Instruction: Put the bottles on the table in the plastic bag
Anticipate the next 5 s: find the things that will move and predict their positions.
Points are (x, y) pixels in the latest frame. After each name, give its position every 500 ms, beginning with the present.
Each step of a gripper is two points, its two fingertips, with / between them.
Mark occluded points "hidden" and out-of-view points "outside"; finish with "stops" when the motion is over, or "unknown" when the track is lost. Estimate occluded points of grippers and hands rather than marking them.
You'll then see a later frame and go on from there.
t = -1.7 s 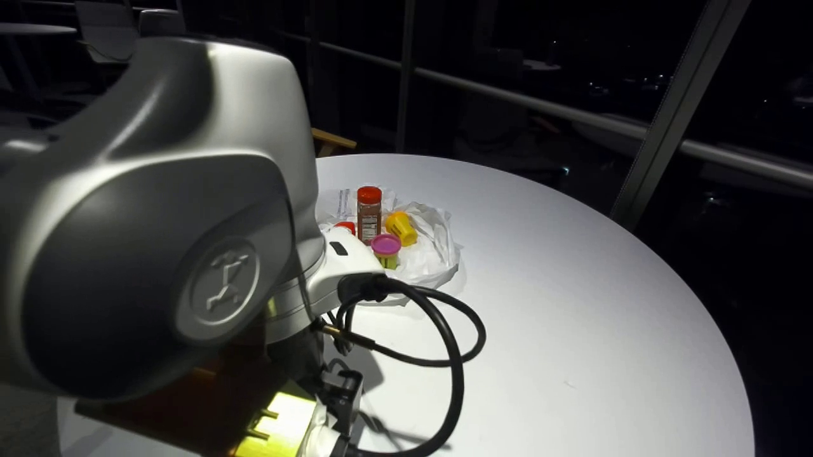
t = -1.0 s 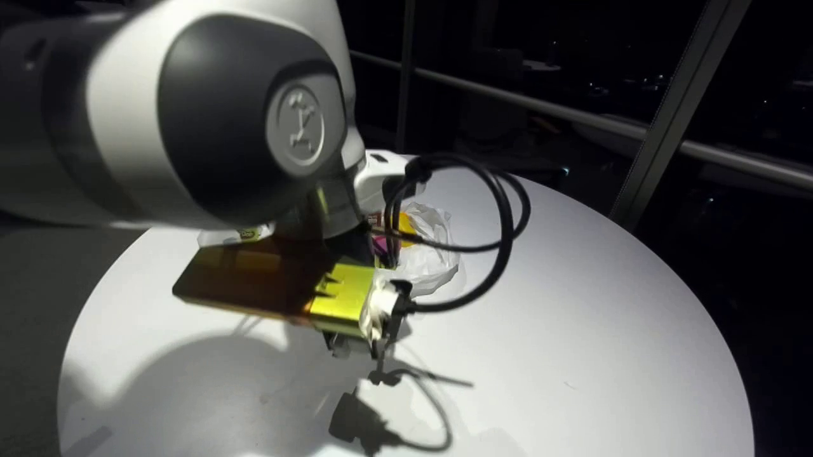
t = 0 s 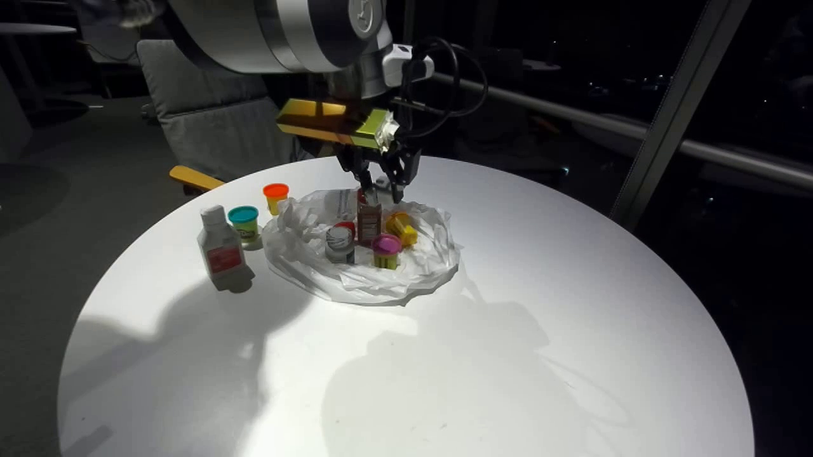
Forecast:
white bottle with red label: (221, 244) (221, 244) (221, 244) (221, 244) (221, 244) (221, 244) (221, 244) (221, 244) (219, 247) (229, 166) (290, 130)
gripper: (397, 199)/(370, 193) (416, 179)/(373, 165) (360, 129)/(320, 111) (218, 166)/(194, 138) (186, 215)/(162, 183) (223, 233)/(196, 206) (233, 232)/(207, 208) (234, 233)/(216, 216) (229, 234)/(220, 225) (236, 152)/(225, 146) (301, 101)/(288, 96)

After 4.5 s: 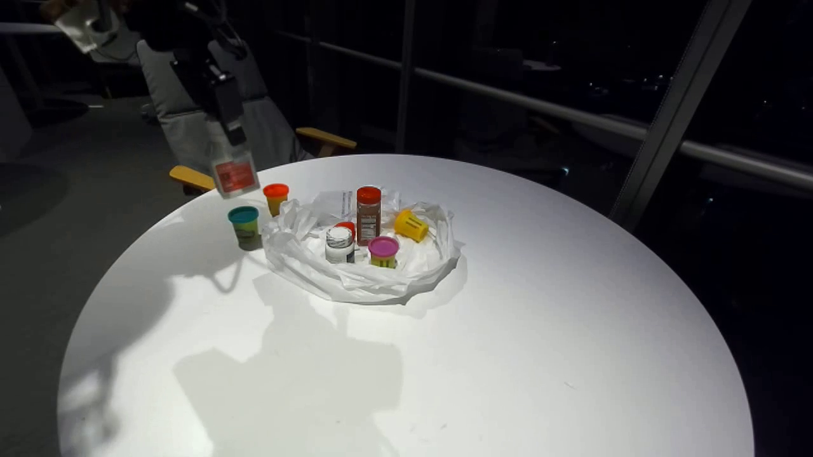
white bottle with red label: (230, 160) (294, 128) (353, 147) (399, 181) (419, 207) (419, 215) (416, 224) stops
gripper: (239, 144)/(228, 138) (306, 101)/(292, 97) (368, 121)/(352, 117) (412, 160)/(396, 154) (435, 190)/(419, 182) (433, 197)/(418, 189) (425, 221)/(406, 210) (414, 164)/(377, 146) (299, 121)/(266, 105) (194, 204)/(166, 181) (205, 239)/(178, 211)

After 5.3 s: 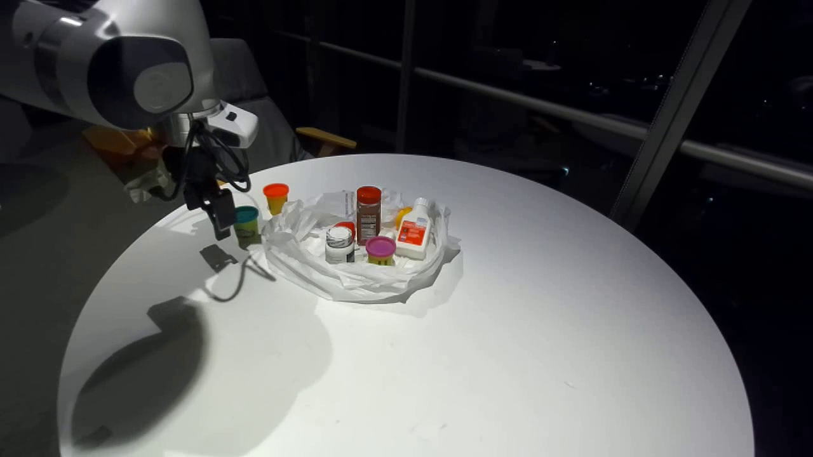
green tub with teal lid: (244, 225) (244, 225) (248, 226) (253, 174) (294, 157) (337, 179) (324, 218) (316, 239) stops
gripper: (222, 235)/(195, 209) (247, 223)/(219, 198) (262, 230)/(243, 213) (259, 196)/(244, 182) (317, 129)/(301, 118) (359, 184)/(343, 171) (360, 201)/(337, 184) (326, 175)/(296, 155) (279, 199)/(249, 182) (277, 198)/(243, 183) (270, 192)/(232, 179)

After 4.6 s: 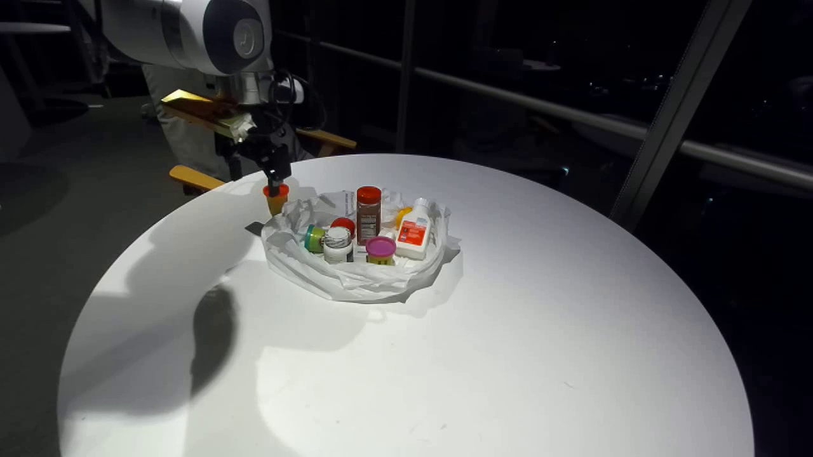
yellow tub with orange lid: (277, 199) (277, 199) (277, 199) (277, 199) (277, 199) (277, 199) (278, 193) (279, 166) (298, 154) (324, 198) (320, 217)
gripper: (275, 195)/(239, 180) (270, 194)/(232, 180) (270, 194)/(233, 181) (279, 197)/(241, 187) (281, 203)/(243, 195) (292, 202)/(256, 198) (291, 201)/(272, 199) (289, 171)/(272, 169) (313, 146)/(297, 144) (347, 212)/(332, 207) (342, 190)/(320, 182)

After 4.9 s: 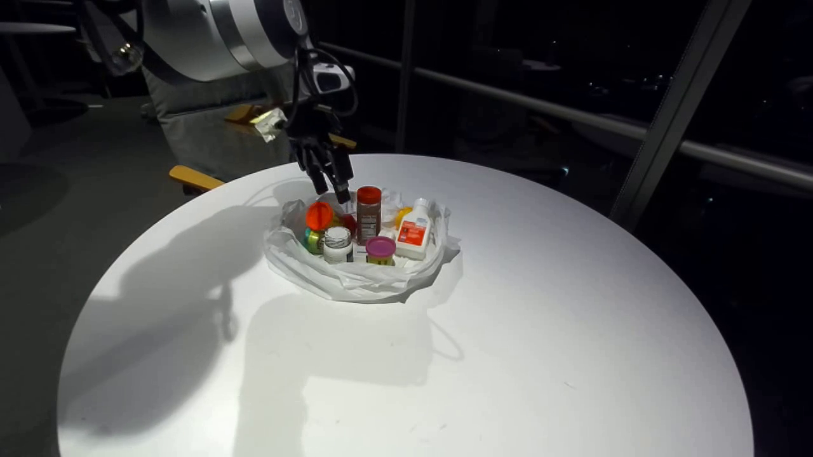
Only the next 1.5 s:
gripper: (345, 200)/(324, 192) (310, 101)/(283, 99) (239, 13)/(205, 24) outside/(125, 8)

